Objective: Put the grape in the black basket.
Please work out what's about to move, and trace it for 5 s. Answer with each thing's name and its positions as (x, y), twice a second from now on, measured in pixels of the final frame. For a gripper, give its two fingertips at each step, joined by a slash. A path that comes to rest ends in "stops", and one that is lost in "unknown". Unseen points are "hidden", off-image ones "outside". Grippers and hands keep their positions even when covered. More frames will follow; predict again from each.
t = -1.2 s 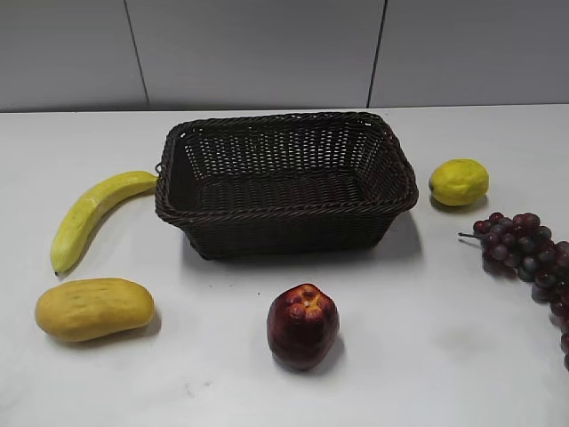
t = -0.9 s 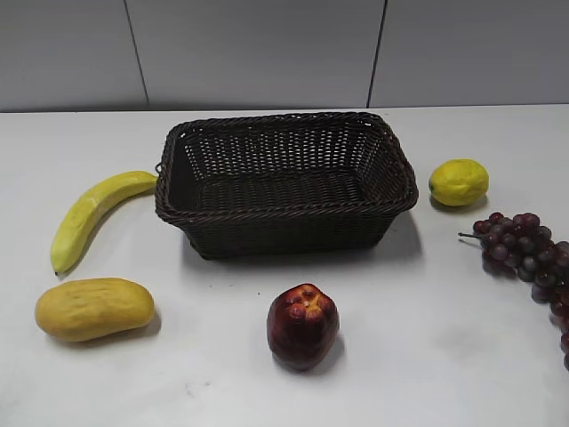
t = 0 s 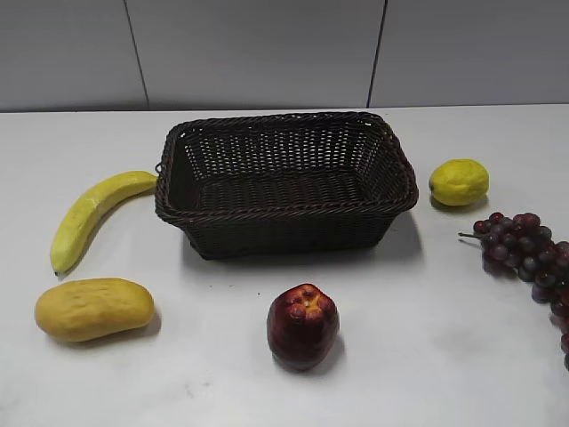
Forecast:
bunch of dark purple grapes: (536, 262) (536, 262) (536, 262) (533, 260) (531, 258) (452, 200) (373, 142) (307, 102) (289, 134) (272, 165) (269, 172)
robot's right gripper: outside outside (553, 299)/outside (544, 306)/outside (559, 290)/outside outside (446, 2)/outside (298, 127)/(298, 115) (275, 167)/(277, 151) (267, 147)/(282, 99) (376, 92)/(416, 78)

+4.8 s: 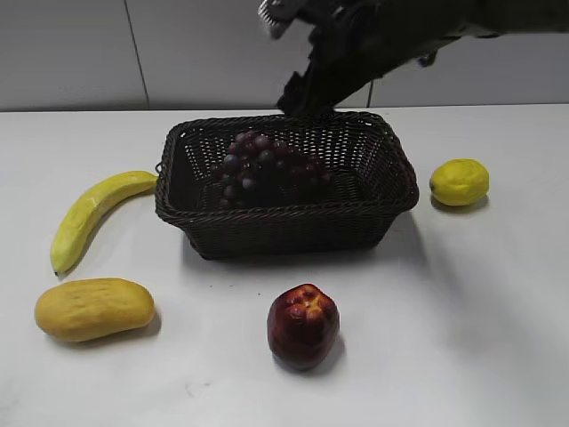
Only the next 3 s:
robot's right gripper: (314, 91)/(349, 61) (454, 103)/(499, 102) (532, 154)/outside outside outside outside outside

